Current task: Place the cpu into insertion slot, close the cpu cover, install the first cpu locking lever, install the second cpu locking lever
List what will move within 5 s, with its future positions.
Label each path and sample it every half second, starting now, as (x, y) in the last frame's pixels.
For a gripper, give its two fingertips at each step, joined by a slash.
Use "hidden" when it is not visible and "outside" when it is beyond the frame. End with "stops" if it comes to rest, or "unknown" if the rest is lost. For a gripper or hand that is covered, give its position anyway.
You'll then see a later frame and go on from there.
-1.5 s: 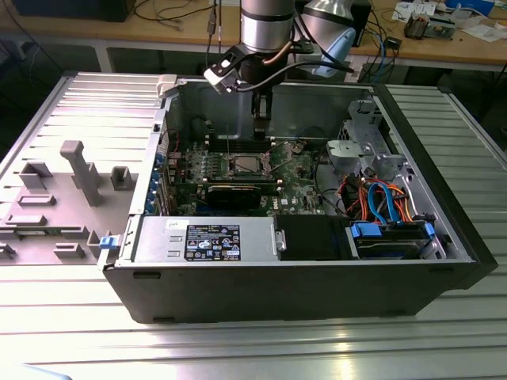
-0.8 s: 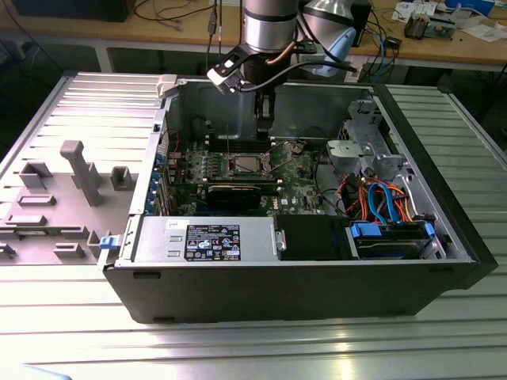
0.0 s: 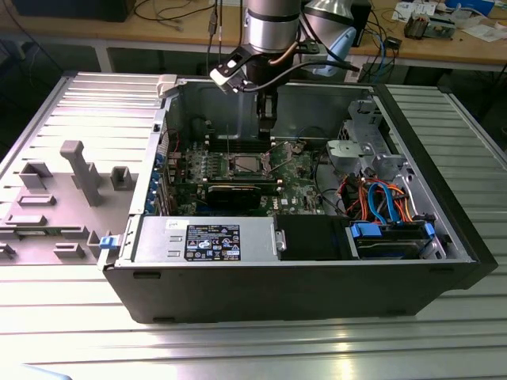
gripper: (263, 140)/(263, 139) (267, 140)/(267, 139) (270, 140)/(270, 140) (271, 140)/(271, 140) (272, 140)/(272, 140) (273, 140)/(273, 140) stops

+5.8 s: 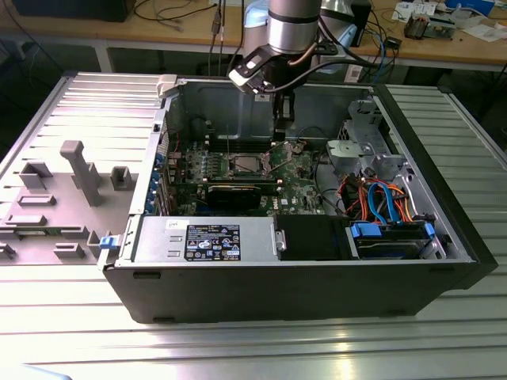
gripper: (278, 140)/(278, 140) (280, 140)/(280, 140) (284, 140)/(284, 140) (287, 141)/(287, 141) (288, 141)/(288, 141) (288, 141)/(288, 141) (290, 141)/(290, 141) (293, 142)/(293, 142) stops

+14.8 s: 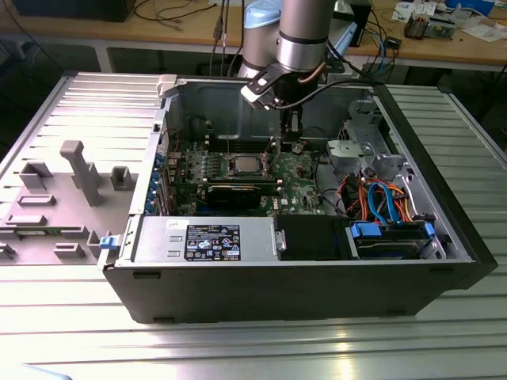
metal CPU socket cover: (272, 153) (271, 153) (270, 153) (270, 153) (269, 153) (268, 153) (262, 156) (256, 159) (249, 163) stops
gripper: (284, 151)/(284, 150) (283, 151)/(283, 150) (282, 151)/(282, 150) (281, 151)/(281, 150) (279, 151)/(279, 150) (278, 151)/(278, 150) (276, 151)/(276, 150) (275, 151)/(275, 150) (273, 151)/(273, 150) (270, 151)/(270, 150) (265, 151)/(265, 151)

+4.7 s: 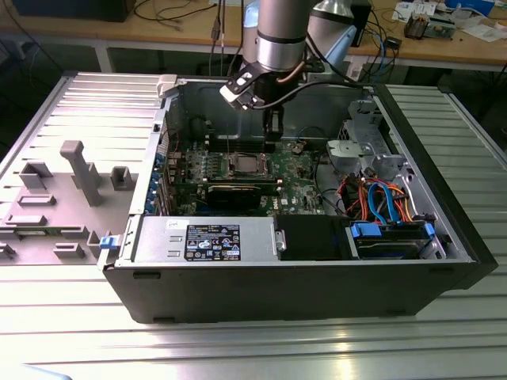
gripper: (269, 151)/(269, 150) (259, 152)/(259, 152) (249, 155)/(249, 154) (249, 155)/(249, 155) (248, 155)/(248, 155) (244, 156)/(244, 156) (239, 159)/(239, 159) (236, 163)/(236, 163) (236, 164)/(236, 164) (240, 163)/(240, 163) (247, 164)/(247, 163)

